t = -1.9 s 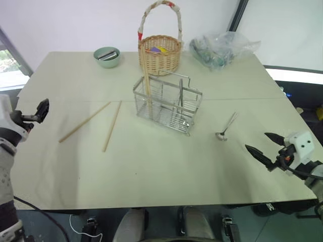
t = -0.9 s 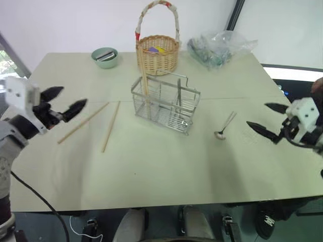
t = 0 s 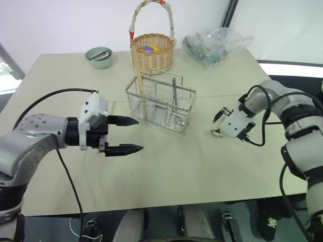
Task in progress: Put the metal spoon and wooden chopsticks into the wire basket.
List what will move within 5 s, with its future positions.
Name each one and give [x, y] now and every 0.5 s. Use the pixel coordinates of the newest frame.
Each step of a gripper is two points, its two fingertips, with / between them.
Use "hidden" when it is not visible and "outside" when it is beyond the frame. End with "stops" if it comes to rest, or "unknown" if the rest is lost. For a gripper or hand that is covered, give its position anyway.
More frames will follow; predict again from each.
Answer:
metal spoon: [222, 124] [219, 124] [217, 125] [215, 112] [199, 67] [187, 76] [178, 96] stops
wooden chopstick: hidden hidden [77, 125] [78, 124] [81, 123] [81, 123] [80, 123] [79, 123] [80, 123] [82, 124] [83, 90]
left gripper: [139, 123]/[144, 147] [141, 119]/[148, 145] [141, 109]/[149, 135] [140, 97]/[147, 123] [139, 91]/[147, 117] [124, 84]/[134, 108] [86, 73]/[102, 91] [79, 94]/[93, 107] [74, 119]/[87, 129] [76, 127]/[81, 132] [79, 91]/[81, 92]
right gripper: [213, 123]/[231, 135] [206, 118]/[224, 131] [213, 124]/[218, 128] [213, 112]/[213, 116] [199, 64]/[196, 68] [199, 48]/[194, 56] [216, 35]/[210, 44] [213, 76]/[210, 88] [228, 88]/[224, 99] [231, 100]/[227, 111] [228, 109]/[224, 121]

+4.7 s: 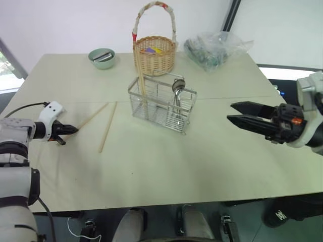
metal spoon: [178, 97] [181, 97] [183, 97] [183, 97] [183, 97] [183, 97] [182, 97] [183, 97] [185, 98] stops
wooden chopstick: [82, 125] [84, 67] [94, 24] [136, 37] [152, 45] [144, 80] [144, 80] [145, 79] [148, 80] stops
wooden chopstick: [108, 127] [110, 126] [112, 126] [112, 126] hidden [112, 126] [111, 127] [112, 125] [114, 124] [112, 105] [110, 54]
left gripper: [77, 128]/[79, 131] [81, 66]/[83, 67] [92, 21]/[95, 21] [134, 48]/[136, 48] [149, 65]/[151, 65] [141, 62]/[155, 65] [97, 41]/[114, 46] [106, 104]/[116, 107] [116, 115]/[121, 117] [112, 95]/[115, 96] [105, 39]/[108, 40]
right gripper: [230, 105]/[226, 117] [226, 111]/[222, 123] [223, 115]/[220, 128] [225, 113]/[220, 126] [226, 110]/[221, 123] [228, 104]/[222, 116] [224, 109]/[218, 120] [218, 110]/[212, 121] stops

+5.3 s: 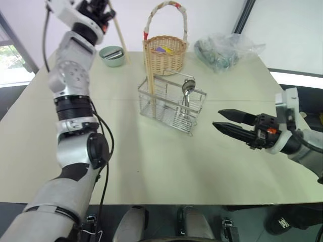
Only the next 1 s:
wooden chopstick: [115, 20] [152, 54] [155, 73]
left gripper: [104, 0]/[107, 0] [150, 38]/[153, 38] [121, 36]/[138, 47]
right gripper: [218, 111]/[212, 123] [222, 110]/[216, 121] [224, 110]/[217, 120]

